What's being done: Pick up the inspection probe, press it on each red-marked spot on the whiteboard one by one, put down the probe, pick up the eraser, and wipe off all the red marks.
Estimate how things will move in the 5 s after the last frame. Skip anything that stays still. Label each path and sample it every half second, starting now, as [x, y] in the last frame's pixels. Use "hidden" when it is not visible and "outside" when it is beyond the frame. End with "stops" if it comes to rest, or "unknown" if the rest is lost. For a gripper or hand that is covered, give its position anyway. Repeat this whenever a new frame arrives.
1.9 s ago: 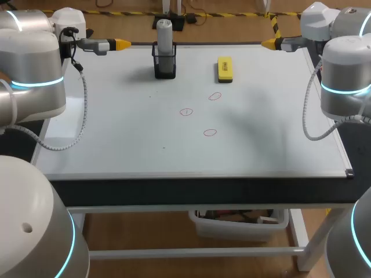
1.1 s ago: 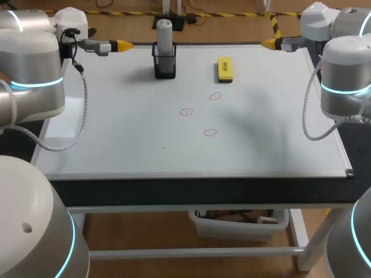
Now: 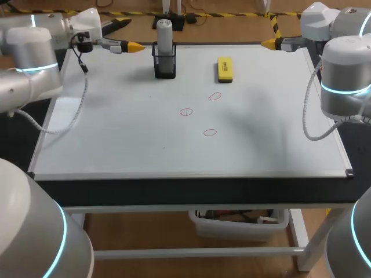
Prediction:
grey cylindrical inspection probe: [165, 47] [165, 47] [165, 47] [165, 47] [165, 46] [164, 40] [163, 33] [158, 28] [138, 28] [118, 27] [103, 47]
robot's left gripper: [137, 32] [151, 31] [163, 33] [173, 35] [175, 36] [172, 35] [171, 31] [168, 14] [151, 3] [125, 15] [108, 34]

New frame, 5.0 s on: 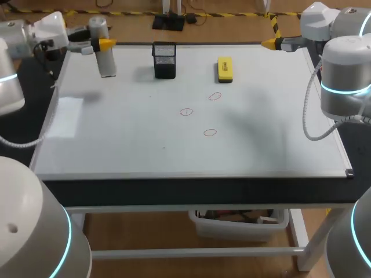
grey cylindrical inspection probe: [103, 47] [101, 56] stops
robot's left gripper: [108, 34] [105, 42] stops
robot's right gripper: [281, 31] [281, 31] [268, 42] [256, 43] [254, 42] [240, 47] [232, 57] [229, 62] [228, 65] [227, 67] [226, 70]

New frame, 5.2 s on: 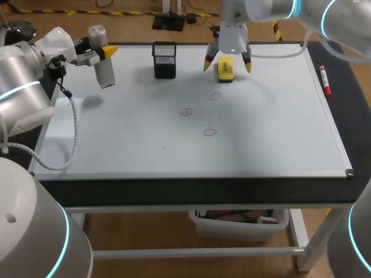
grey cylindrical inspection probe: [102, 56] [102, 56] [102, 56] [102, 56] [102, 56] [102, 56] [102, 56] [118, 58] [148, 69] [171, 76] [180, 81]
yellow whiteboard eraser: [225, 69] [225, 69] [228, 68] [243, 61] [274, 59] [289, 67] stops
robot's left gripper: [105, 42] [105, 42] [105, 42] [105, 42] [105, 42] [105, 42] [105, 42] [122, 44] [156, 56] [180, 64] [188, 69]
robot's right gripper: [228, 71] [228, 72] [229, 71] [244, 65] [274, 63] [290, 71] stops

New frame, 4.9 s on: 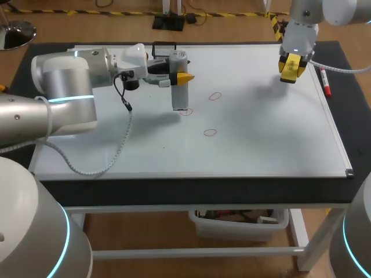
grey cylindrical inspection probe: [179, 81] [181, 83] [183, 85] [184, 86] [180, 85] [158, 76] [137, 68] [124, 67] [113, 69] [104, 71] [104, 71]
yellow whiteboard eraser: [290, 68] [290, 68] [290, 68] [290, 68] [290, 68] [290, 68] [290, 68] [286, 71] [281, 74] [271, 80] [238, 95]
robot's left gripper: [187, 68] [191, 73] [192, 74] [191, 75] [190, 74] [174, 62] [145, 54] [120, 54] [108, 57] stops
robot's right gripper: [291, 72] [291, 72] [291, 72] [291, 72] [291, 72] [291, 72] [291, 72] [291, 72] [291, 72] [271, 84] [239, 102]

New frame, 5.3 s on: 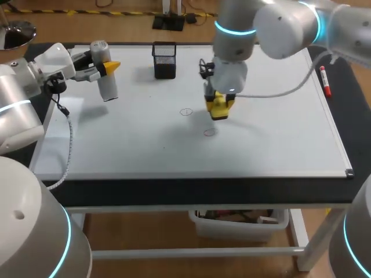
yellow whiteboard eraser: [219, 105] [193, 110] [188, 114] [187, 116] [192, 116] [198, 113] [192, 111] [181, 114] [184, 115] [188, 113] [185, 111]
robot's right gripper: [220, 107] [194, 112] [186, 117] [186, 120] [192, 119] [202, 117] [191, 109] [180, 117] [184, 118] [194, 116] [200, 114]

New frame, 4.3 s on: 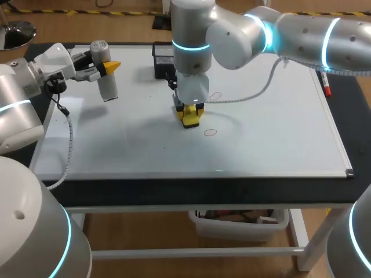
yellow whiteboard eraser: [190, 114] [187, 112] [184, 110] [182, 109] [182, 112] [190, 111] [199, 110] [197, 105] [186, 110] [189, 110] [196, 109]
robot's right gripper: [190, 117] [198, 115] [195, 108] [180, 112] [183, 115] [191, 114] [200, 113] [197, 107] [184, 112] [188, 113] [196, 112]

